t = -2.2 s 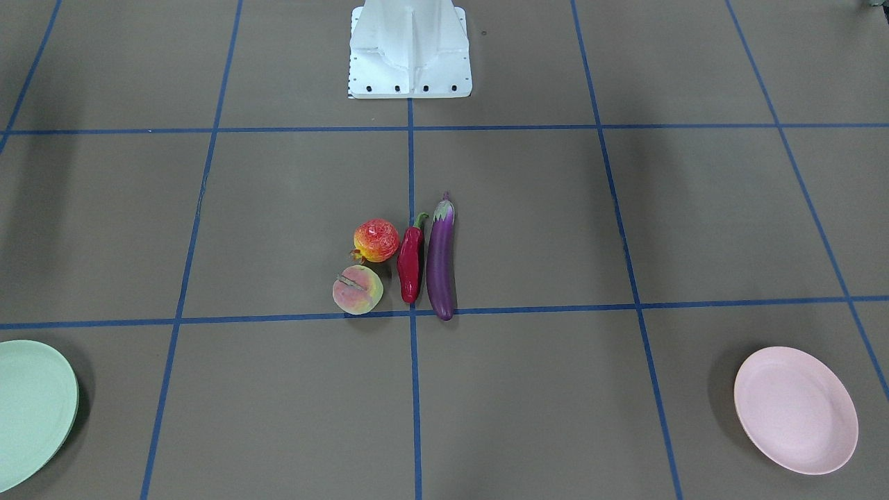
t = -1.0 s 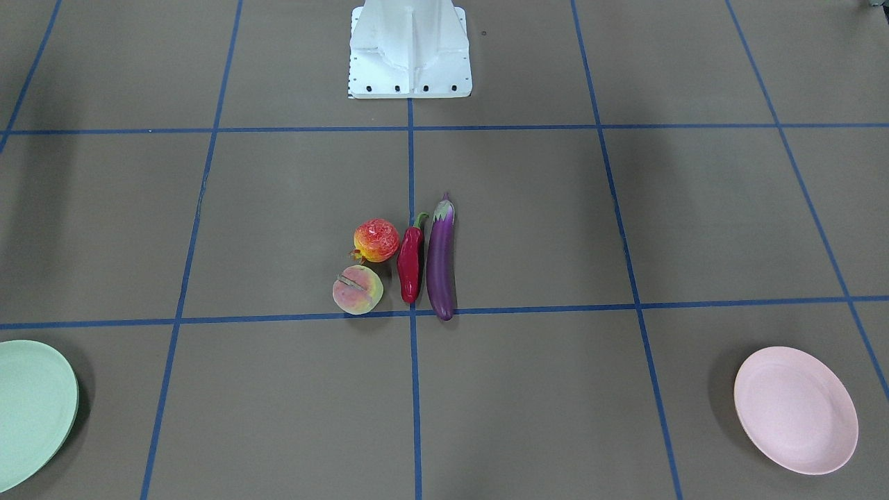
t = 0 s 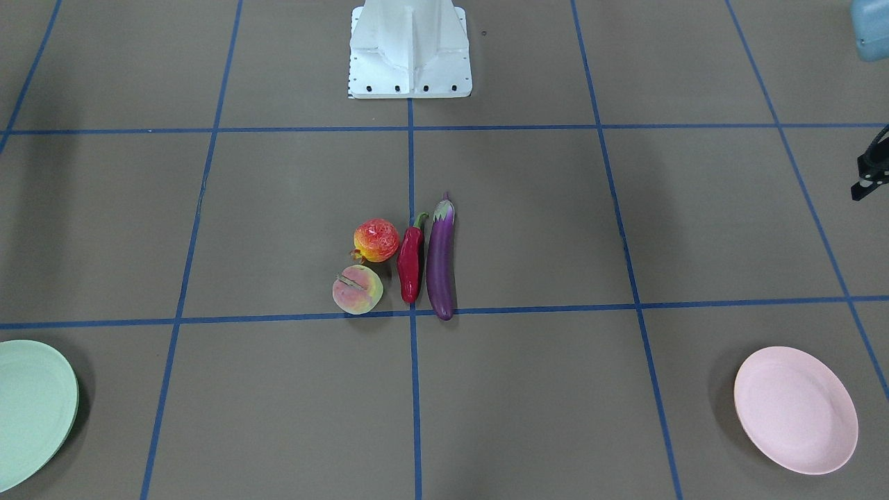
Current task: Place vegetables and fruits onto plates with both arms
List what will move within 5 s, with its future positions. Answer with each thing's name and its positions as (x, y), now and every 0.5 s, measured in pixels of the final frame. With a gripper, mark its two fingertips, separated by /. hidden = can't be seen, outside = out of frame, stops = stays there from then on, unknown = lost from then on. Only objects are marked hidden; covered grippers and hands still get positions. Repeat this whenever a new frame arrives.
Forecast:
purple eggplant: (440, 258) (440, 258) (440, 258) (440, 258) (440, 258) (440, 258) (441, 259) (441, 259) (457, 268) (485, 284) (512, 299)
robot's left gripper: outside/(856, 196) (804, 226)/(737, 214) (669, 218)/(610, 208) (598, 223)/(543, 217) (525, 238)/(473, 233) (481, 236)/(433, 228) (469, 243)/(423, 235) (468, 244)/(424, 237) (452, 242)/(434, 239) (461, 245)/(443, 243) (508, 265)/(488, 264)
robot's right gripper: outside outside outside outside outside outside outside outside outside outside (39, 230)/outside

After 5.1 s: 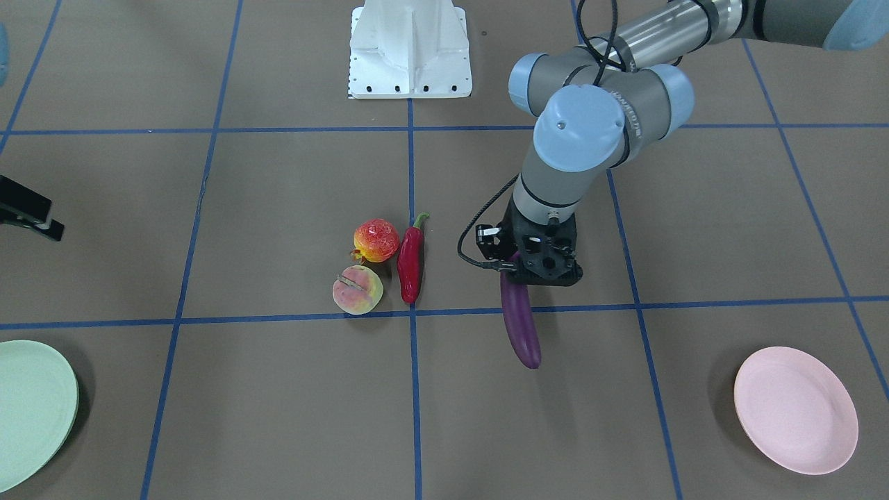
purple eggplant: (517, 301) (635, 346) (751, 385) (864, 413) (850, 410) (829, 407) (812, 403) stops
robot's left gripper: (520, 269)/(500, 268) (623, 307)/(600, 306) (762, 356)/(736, 354) (871, 390)/(843, 387) (838, 392)/(812, 388) (832, 381)/(807, 376) (864, 388)/(802, 375) (859, 394)/(789, 379) (852, 393)/(782, 379) stops
robot's right gripper: (64, 236)/outside (206, 263)/(142, 263) (294, 289)/(232, 286) (355, 305)/(298, 302) (380, 299)/(323, 296) (385, 297)/(328, 293) (391, 292)/(335, 289) (392, 291)/(338, 289) (385, 293)/(332, 291) stops

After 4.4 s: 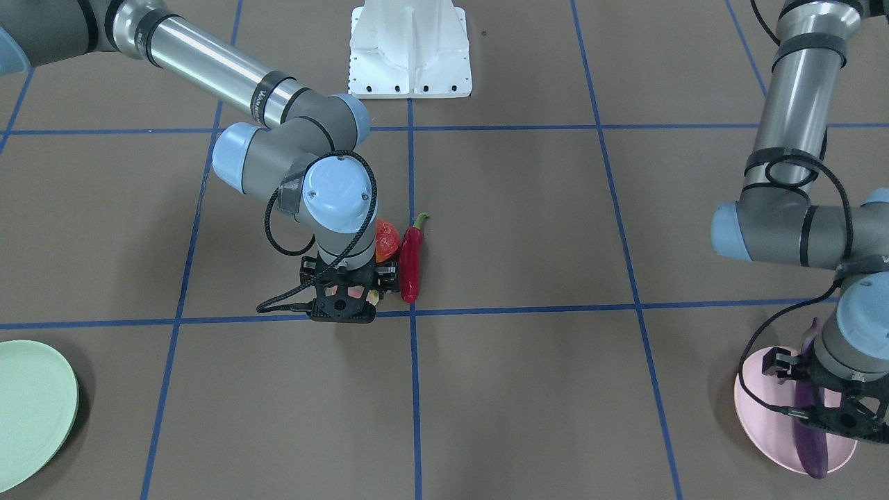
red chili pepper: (411, 261) (411, 261) (411, 261) (411, 261) (411, 261) (411, 261) (411, 261) (411, 261) (412, 263) (413, 266) (433, 281)
pink-green peach: (357, 290) (356, 290) (354, 289) (264, 333) (171, 378) (91, 407) (12, 436) hidden hidden hidden hidden
robot's left gripper: (852, 394)/(782, 379) (852, 395)/(781, 380) (832, 390)/(761, 376) (720, 363)/(656, 356) (564, 310)/(506, 309) (483, 273)/(429, 274) (440, 271)/(389, 273) (433, 280)/(389, 282) (424, 276)/(389, 277) (417, 275)/(395, 275) (435, 300)/(417, 301)
robot's right gripper: (379, 295)/(328, 292) (381, 290)/(330, 289) (377, 292)/(331, 290) (339, 316)/(286, 312) (210, 372)/(146, 371) (94, 403)/(19, 408) (39, 426)/outside (7, 435)/outside outside outside outside

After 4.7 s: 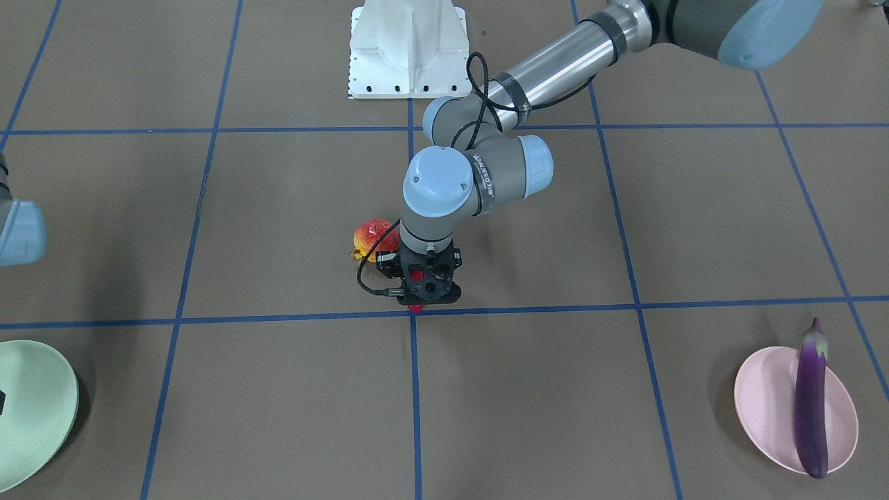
red chili pepper: (414, 268) (451, 294) (488, 319) (546, 346) (656, 373) (717, 383) (775, 391) stops
robot's left gripper: (420, 283)/(402, 284) (456, 316)/(437, 317) (492, 341)/(471, 342) (535, 362)/(515, 363) (658, 391)/(635, 388) (752, 396)/(728, 393) (787, 399)/(764, 396) (798, 405)/(775, 402) (809, 409)/(754, 402) (828, 417)/(757, 409) (830, 419)/(758, 411)
robot's right gripper: outside (20, 402)/outside (50, 388)/outside (78, 381)/(9, 394) (125, 356)/(60, 366) (211, 314)/(152, 318) (294, 287)/(237, 289) (325, 276)/(269, 277) (347, 262)/(294, 264) (383, 242)/(333, 241) (392, 242)/(344, 237)

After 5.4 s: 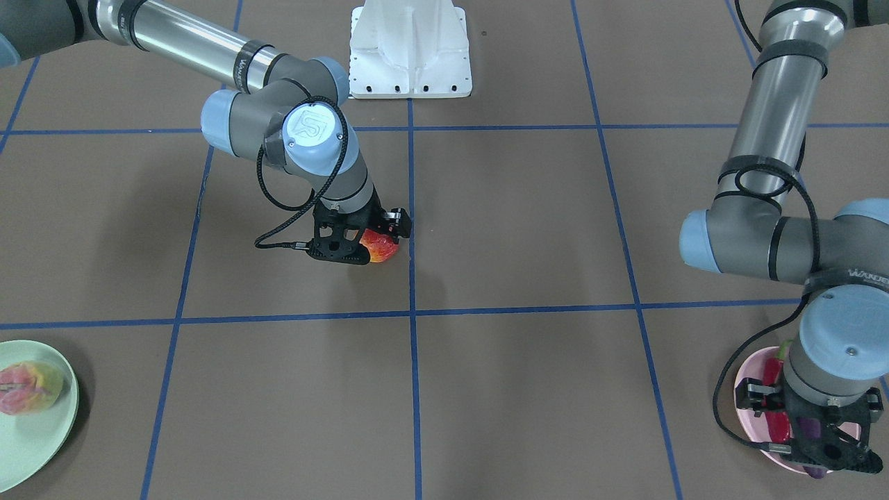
red pomegranate: (376, 240) (376, 241) (357, 252) (295, 284) (232, 316) (116, 360) (0, 399) hidden hidden hidden hidden
robot's left gripper: (832, 420)/(759, 412) (833, 421)/(760, 413) (833, 421)/(760, 412) (810, 408)/(737, 399) (776, 360)/(703, 350) (777, 307)/(705, 296) (811, 281)/(738, 272) (823, 279)/(749, 272) (825, 280)/(750, 273) (829, 282)/(754, 275) (879, 284)/(800, 274)
robot's right gripper: (396, 240)/(348, 235) (398, 244)/(351, 238) (402, 246)/(362, 241) (392, 254)/(349, 247) (299, 307)/(252, 299) (119, 370)/(59, 371) outside outside outside outside outside

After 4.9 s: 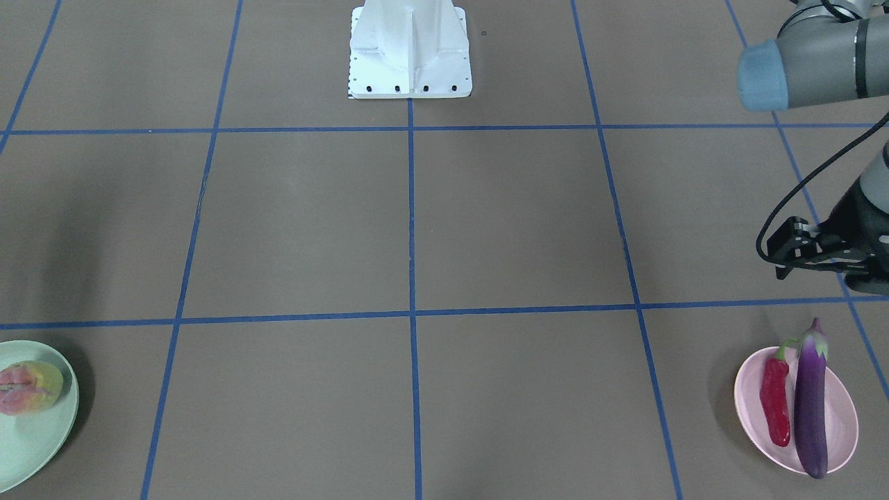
robot's left gripper: (861, 284)/(783, 274) outside/(878, 257) outside outside outside outside outside outside outside stops

